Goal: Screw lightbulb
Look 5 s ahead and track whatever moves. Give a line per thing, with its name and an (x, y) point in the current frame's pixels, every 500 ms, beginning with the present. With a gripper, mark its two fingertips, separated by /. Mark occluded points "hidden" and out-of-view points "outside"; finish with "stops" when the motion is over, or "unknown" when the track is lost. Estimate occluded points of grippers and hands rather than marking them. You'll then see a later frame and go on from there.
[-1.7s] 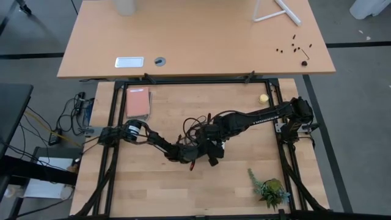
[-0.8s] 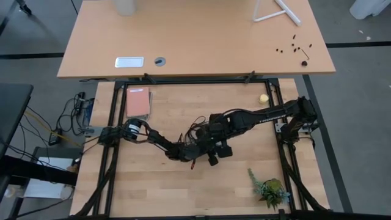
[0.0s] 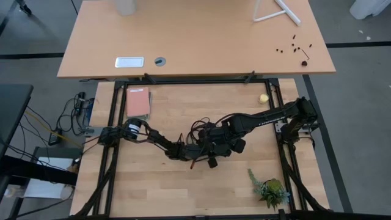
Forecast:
robot's left gripper: (222, 140)/(224, 147) (223, 143)/(225, 149) (223, 142)/(225, 149) (222, 142)/(225, 148) (219, 138)/(223, 145) (217, 137)/(221, 143) (217, 137)/(221, 143) (218, 138)/(222, 144) (224, 144)/(225, 152) (226, 149)/(226, 157) (226, 148)/(226, 156)
robot's right gripper: (226, 146)/(212, 139) (226, 150)/(213, 143) (224, 149)/(215, 144) (223, 151)/(215, 143) (217, 150)/(215, 140) (213, 147)/(218, 137) (213, 149)/(216, 136) (215, 153)/(212, 138) (225, 156)/(213, 144) stops

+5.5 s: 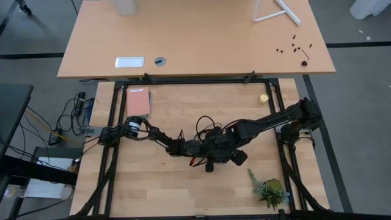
robot's left gripper: (226, 148)/(226, 156) (225, 148)/(226, 157) (220, 146)/(221, 155) (220, 146)/(221, 153) (220, 146)/(221, 153) (220, 146)/(221, 153) (220, 146)/(221, 153) (220, 145)/(221, 151) stops
robot's right gripper: (228, 157)/(217, 145) (227, 158)/(216, 147) (226, 158)/(215, 146) (224, 158)/(213, 146) (225, 157)/(214, 145) (226, 155)/(214, 145) (224, 154)/(215, 146) (223, 154)/(217, 143) (219, 152)/(220, 141) (217, 150)/(221, 139) (217, 154)/(217, 138)

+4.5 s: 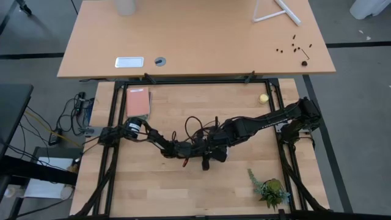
robot's right gripper: (217, 150)/(221, 139) (217, 154)/(217, 138) (223, 155)/(219, 139) (236, 164)/(233, 148) (226, 150)/(223, 135) (226, 154)/(223, 139) (236, 168)/(234, 152) (231, 155)/(228, 139) (231, 161)/(229, 145) (236, 159)/(235, 143) (225, 153)/(222, 137)

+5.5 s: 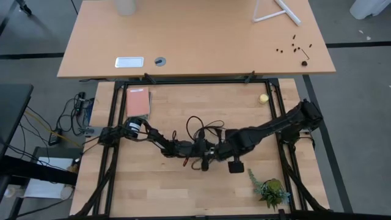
robot's right gripper: (231, 164)/(229, 148) (232, 154)/(229, 139) (226, 156)/(220, 141) (227, 155)/(218, 141) (228, 158)/(215, 148) (226, 157)/(213, 147) (226, 155)/(218, 148) (224, 156)/(218, 146) (218, 151)/(220, 140) (217, 149)/(221, 138) (224, 152)/(223, 136)

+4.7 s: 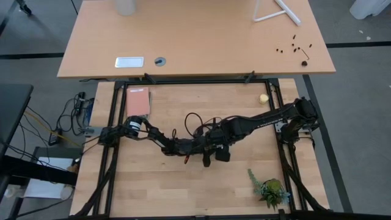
robot's right gripper: (219, 152)/(221, 139) (224, 150)/(219, 135) (226, 150)/(213, 142) (227, 153)/(214, 145) (226, 153)/(214, 143) (225, 155)/(214, 146) (223, 153)/(216, 145) (220, 152)/(219, 142) (215, 147)/(222, 140) (215, 148)/(223, 137) (222, 150)/(218, 135)

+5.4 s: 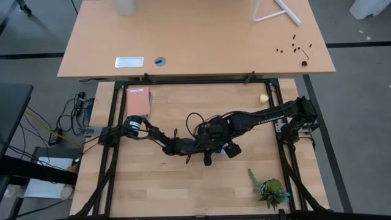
robot's right gripper: (224, 148)/(216, 134) (224, 147)/(216, 134) (224, 147)/(216, 134) (227, 148)/(215, 138) (229, 147)/(217, 137) (226, 144)/(213, 138) (226, 144)/(217, 138) (225, 148)/(219, 139) (220, 151)/(222, 140) (218, 146)/(225, 139) (218, 145)/(225, 136)

